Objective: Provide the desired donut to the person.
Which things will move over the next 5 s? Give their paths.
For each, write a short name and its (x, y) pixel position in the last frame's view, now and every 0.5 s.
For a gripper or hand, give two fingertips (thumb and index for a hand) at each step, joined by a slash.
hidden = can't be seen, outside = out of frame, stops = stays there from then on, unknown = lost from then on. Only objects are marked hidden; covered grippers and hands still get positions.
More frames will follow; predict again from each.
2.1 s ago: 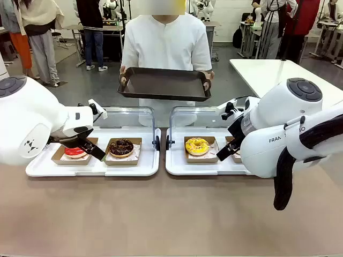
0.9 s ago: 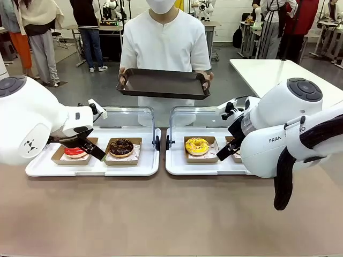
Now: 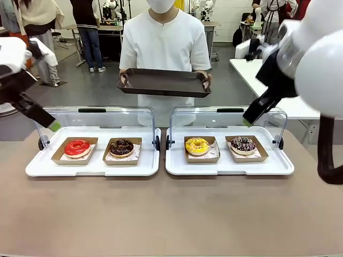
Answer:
black serving tray with handles: (164, 83) (166, 83) (171, 83) (171, 82) (168, 81) (170, 81) (171, 81) (171, 80) (171, 78) (171, 77) (171, 72)
hand on the left: (123, 71)/(124, 82) (125, 72)/(125, 82) (130, 72)/(130, 83) (130, 71)/(131, 82) (126, 71)/(128, 81) (128, 70)/(129, 81) (129, 70)/(130, 81) (127, 68)/(127, 80) (125, 65)/(123, 79) (75, 55)/(59, 57) (70, 83)/(64, 99)
hand on the right: (207, 77)/(205, 86) (207, 75)/(207, 86) (211, 74)/(211, 86) (212, 74)/(211, 86) (208, 73)/(208, 85) (210, 72)/(210, 84) (211, 72)/(211, 84) (210, 71)/(211, 83) (210, 70)/(211, 81) (210, 69)/(211, 80) (208, 64)/(210, 74)
robot's left gripper: (58, 129)/(38, 113) (53, 126)/(32, 109) (53, 124)/(33, 108) (30, 85)/(31, 79) outside/(19, 83) outside/(6, 85) outside outside stops
robot's right gripper: (269, 106)/(247, 123) (271, 99)/(248, 116) (272, 98)/(249, 115) (281, 69)/(277, 70) (303, 78)/(317, 79) (318, 86)/(337, 91) (316, 90)/(335, 96) stops

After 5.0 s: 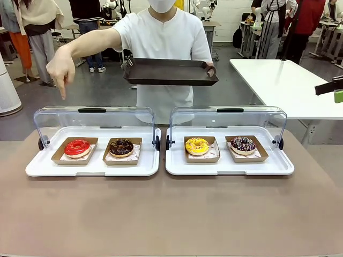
black serving tray with handles: (171, 72) (165, 71) (163, 74) (163, 76) (164, 76) (166, 76) (168, 76) stops
hand on the left: (70, 83)/(64, 99) (69, 85)/(64, 102) (69, 87)/(65, 104) (70, 86)/(66, 104) (72, 84)/(69, 101) (74, 83)/(71, 101) (76, 83)/(72, 100) stops
robot's left gripper: outside outside outside outside outside/(6, 138) (17, 164)/(35, 149) (39, 158)/(52, 143) (43, 159)/(56, 143) (43, 159)/(56, 144) (48, 164)/(61, 148) (49, 167)/(61, 150)

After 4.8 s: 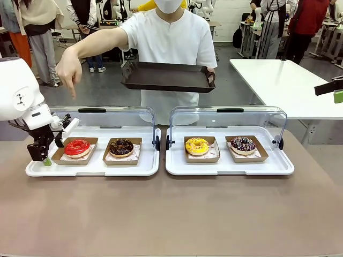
red glazed donut in a cardboard box: (76, 150) (76, 150) (76, 150) (76, 150) (76, 151) (71, 148) (59, 136) (51, 114) (53, 98) (54, 96) (54, 95)
black serving tray with handles: (168, 77) (168, 78) (168, 78) (168, 78) (168, 78) (169, 78) (169, 80) (169, 82) (166, 85) (164, 87) (159, 96)
hand on the left: (78, 82)/(74, 99) (77, 81)/(73, 98) (77, 82)/(73, 99) (76, 82)/(73, 99) (76, 82)/(73, 99) (77, 82)/(73, 99) (85, 79)/(79, 91) (110, 75)/(104, 82) (129, 74)/(123, 85) (125, 77)/(117, 88) (118, 84)/(109, 96)
hand on the right: (208, 69)/(210, 81) (208, 69)/(210, 81) (208, 69)/(210, 81) (208, 69)/(210, 81) (208, 69)/(210, 81) (208, 69)/(211, 82) (209, 71)/(211, 83) (208, 73)/(211, 85) (208, 74)/(210, 87) (209, 75)/(211, 89) (209, 83)/(212, 96)
robot's left gripper: (49, 166)/(62, 149) (50, 169)/(62, 153) (54, 170)/(61, 161) (56, 168)/(61, 161) (58, 165)/(59, 164) (57, 161)/(57, 161) (36, 148)/(36, 148) (24, 121)/(24, 121) (28, 100)/(28, 100) stops

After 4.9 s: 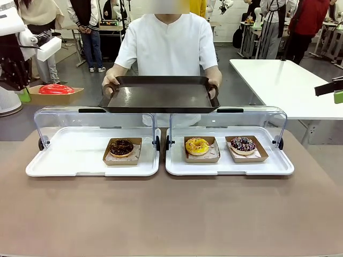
red glazed donut in a cardboard box: (54, 95) (55, 95) (61, 69) (97, 72) (114, 76) (118, 85) (119, 90) (119, 93) (119, 96) (119, 97) (117, 97)
black serving tray with handles: (160, 95) (159, 100) (155, 100) (154, 100) stops
hand on the left: (118, 84)/(109, 95) (117, 88)/(108, 99) (114, 88)/(104, 99) (112, 88)/(102, 99) (111, 87)/(101, 98) (111, 87)/(102, 99) (112, 87)/(102, 99) (112, 87)/(102, 98) (112, 87)/(102, 98) (111, 87)/(101, 97) (108, 88)/(99, 98)
hand on the right: (209, 81)/(212, 95) (209, 88)/(211, 101) (205, 85)/(209, 100) (203, 87)/(208, 101) (203, 86)/(207, 100) (203, 86)/(208, 101) (203, 86)/(208, 100) (203, 86)/(208, 100) stops
robot's left gripper: (27, 101)/(28, 101) (27, 101)/(28, 101) (33, 78)/(33, 78) (75, 71)/(76, 70) (94, 81)/(95, 80) (99, 90)/(99, 90) (101, 95)/(101, 95) (96, 99)/(107, 89) (95, 98)/(107, 87) (93, 98)/(106, 86) (83, 94)/(98, 82)

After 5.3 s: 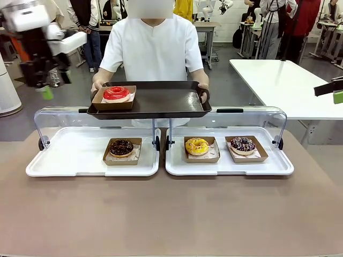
red glazed donut in a cardboard box: (115, 97) (115, 96) (118, 91) (127, 84) (134, 87) (133, 87) (132, 87) (131, 87) (129, 87) (126, 87) (125, 87)
black serving tray with handles: (150, 100) (150, 99) (152, 93) (157, 86) (162, 88) (161, 89) (159, 89) (158, 89) (156, 90) (153, 90) (152, 90)
hand on the left: (104, 88)/(96, 99) (104, 87)/(96, 97) (107, 81)/(101, 92) (117, 75)/(111, 84) (122, 78)/(119, 88) (123, 78)/(118, 87) (124, 77)/(118, 87) (125, 77)/(117, 87) (123, 77)/(115, 87) (122, 77)/(114, 87) (120, 76)/(112, 86)
hand on the right: (199, 85)/(203, 100) (199, 84)/(204, 98) (199, 80)/(204, 93) (199, 76)/(202, 86) (199, 79)/(202, 89) (198, 79)/(202, 89) (197, 79)/(201, 90) (201, 78)/(204, 89) (220, 72)/(223, 84) (239, 67)/(243, 79) (250, 77)/(254, 92)
robot's left gripper: (49, 100)/(68, 86) (20, 115)/(39, 98) (20, 115)/(39, 98) (23, 111)/(41, 93) (7, 80)/(19, 61) outside/(5, 92) outside/(8, 109) outside/(9, 111) stops

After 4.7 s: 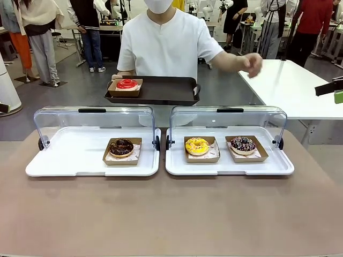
red glazed donut in a cardboard box: (125, 87) (124, 87) (122, 87) (120, 88) (117, 88) (121, 87) (125, 86) (128, 84) (130, 83) stops
black serving tray with handles: (152, 90) (152, 90) (149, 90) (147, 91) (145, 91) (149, 89) (153, 87) (156, 85) stops
hand on the left: (121, 77)/(113, 87) (120, 76)/(112, 86) (118, 77)/(110, 87) (115, 77)/(107, 87) (113, 78)/(105, 87) (116, 77)/(109, 86) (120, 75)/(112, 85) (122, 74)/(115, 84) (124, 73)/(117, 83) stops
hand on the right: (247, 64)/(250, 77) (252, 86)/(256, 103) (250, 86)/(255, 103) (248, 87)/(253, 104) (246, 87)/(251, 104) (247, 88)/(252, 105) stops
robot's right gripper: (316, 92)/(334, 98) (316, 92)/(334, 98) (316, 92)/(334, 98) (309, 121)/(324, 137) (293, 147)/(306, 168) (290, 149)/(303, 170) (289, 148)/(302, 169) (281, 149)/(289, 168) (270, 150)/(276, 168) (266, 151)/(272, 169) (264, 150)/(270, 168)

